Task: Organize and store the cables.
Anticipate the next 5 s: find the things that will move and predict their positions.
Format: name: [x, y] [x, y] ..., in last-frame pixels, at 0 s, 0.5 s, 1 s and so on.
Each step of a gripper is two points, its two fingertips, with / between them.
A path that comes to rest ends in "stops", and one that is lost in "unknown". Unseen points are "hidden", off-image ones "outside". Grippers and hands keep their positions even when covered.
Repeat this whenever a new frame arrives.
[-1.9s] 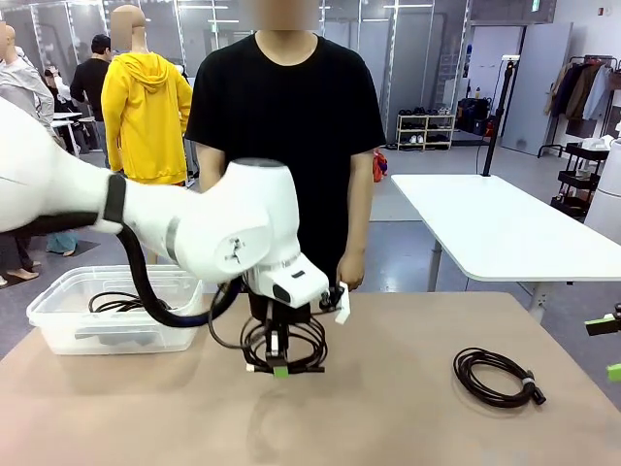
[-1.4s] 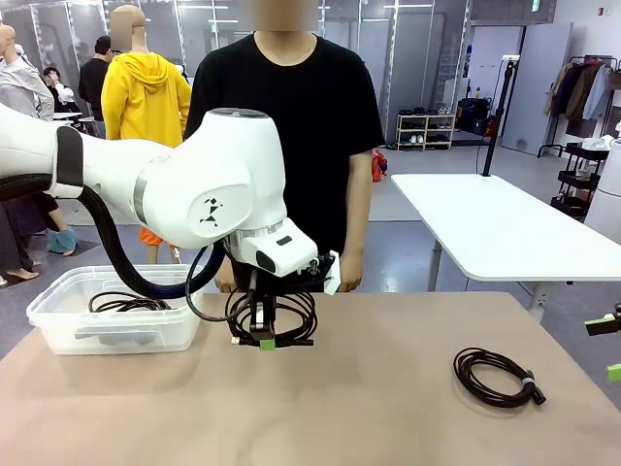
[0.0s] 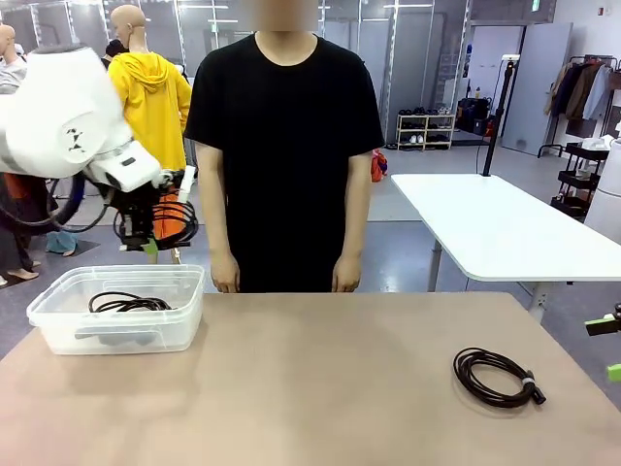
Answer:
coiled black cable: [158, 226] [131, 255] [128, 272] [130, 295] stops
robot's left gripper: [149, 249]/[150, 245] [123, 275]/[123, 271] [126, 295]/[127, 292] [119, 305]/[126, 280] [116, 299]/[122, 273] [118, 299]/[122, 272] [118, 299]/[123, 272] [118, 298]/[123, 272] [79, 303]/[87, 275] [3, 326]/[23, 292] outside

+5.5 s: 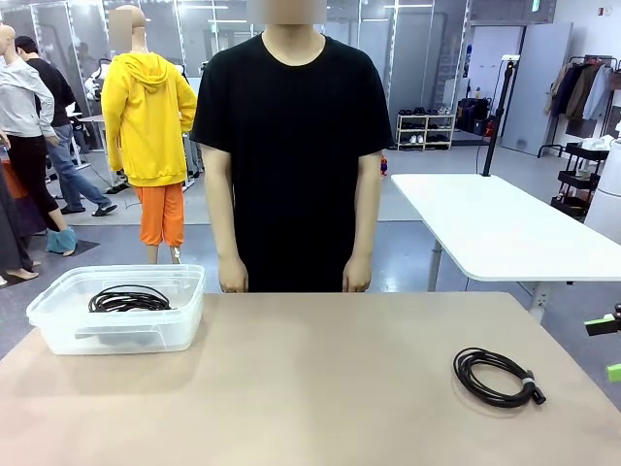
robot's right gripper: [589, 333]/[612, 376] [589, 333]/[612, 376] [592, 322]/[614, 364] [596, 282]/[603, 309] [588, 287]/[560, 301] [589, 341]/[553, 348] [589, 338]/[553, 344] [582, 352]/[544, 356] [574, 375]/[535, 376] [563, 384]/[524, 383] [541, 390]/[532, 390]

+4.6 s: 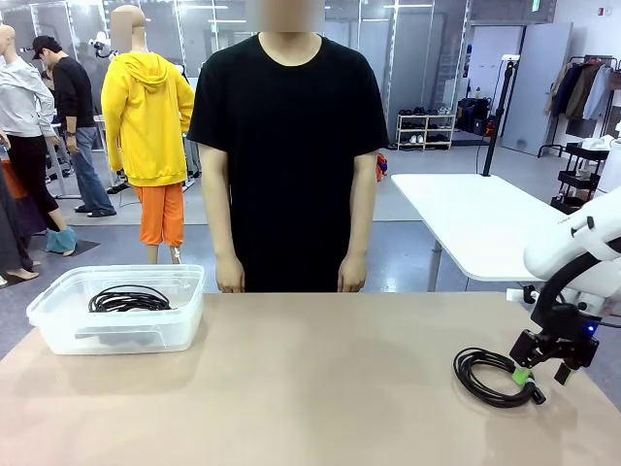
coiled black cable with grey tie: [498, 378] [498, 378] [500, 380] [502, 378] [502, 354] [471, 344] [396, 347] [334, 349] [305, 359] [297, 371] [297, 376]
robot's right gripper: [561, 385]/[522, 383] [543, 388]/[530, 388] [535, 388]/[530, 388] [535, 387]/[528, 387] [538, 360]/[531, 360] [516, 345]/[509, 345] [429, 349]/[421, 349] [360, 345]/[352, 346] [327, 354]/[320, 355] [336, 356]/[305, 360] [345, 350]/[307, 355]

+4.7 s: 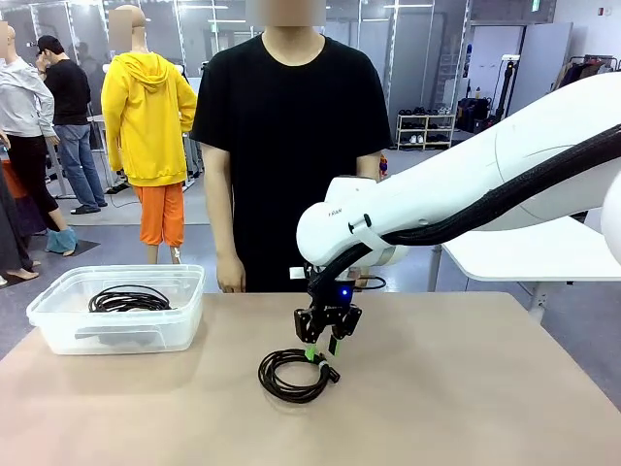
robot's left gripper: outside outside outside [11, 325]/[17, 293] [156, 335]/[146, 305] [256, 326]/[221, 305] [266, 325]/[229, 307] [268, 324]/[232, 307] [329, 325]/[287, 311] [352, 321]/[306, 307] [356, 322]/[308, 318]
robot's right gripper: [331, 356]/[309, 359] [355, 349]/[316, 354] [420, 325]/[389, 333] [513, 325]/[501, 343] [582, 338]/[585, 371] outside stops

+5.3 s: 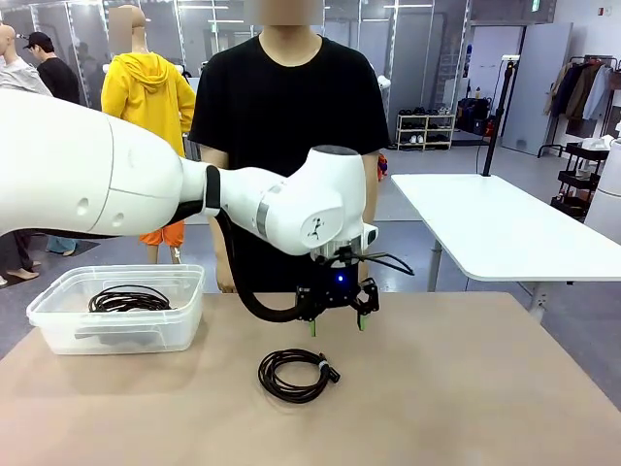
coiled black cable with grey tie: [297, 376] [297, 376] [297, 376] [297, 376] [297, 376] [301, 373] [304, 371] [308, 368] [292, 307] [297, 310] [287, 293]
robot's left gripper: [360, 325]/[315, 330] [356, 330]/[314, 337] [356, 328]/[315, 337] [353, 341]/[315, 352] [350, 349]/[313, 359] [341, 353]/[317, 360] [334, 358]/[326, 360] [336, 355]/[331, 356] [329, 296]/[321, 297] [334, 295]/[326, 296] [323, 282]/[316, 283]

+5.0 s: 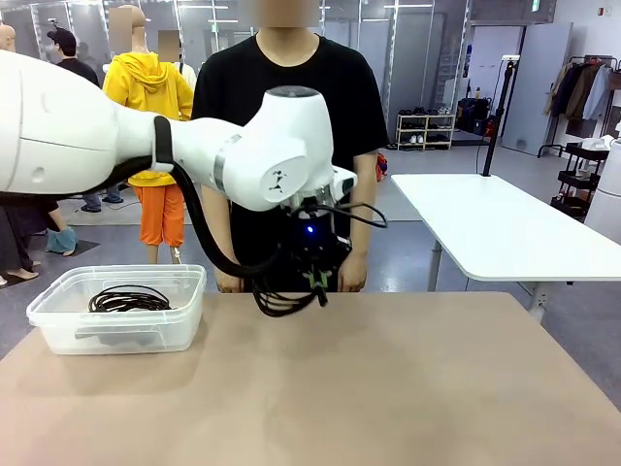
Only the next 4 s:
coiled black cable with grey tie: [287, 293] [193, 247] [122, 253] [118, 277] [125, 293] [128, 298] stops
robot's left gripper: [323, 282]/[316, 283] [231, 232]/[224, 232] [149, 249]/[142, 249] [148, 267]/[141, 266] [162, 288]/[137, 286] [165, 279]/[131, 276] [166, 275]/[126, 272] stops

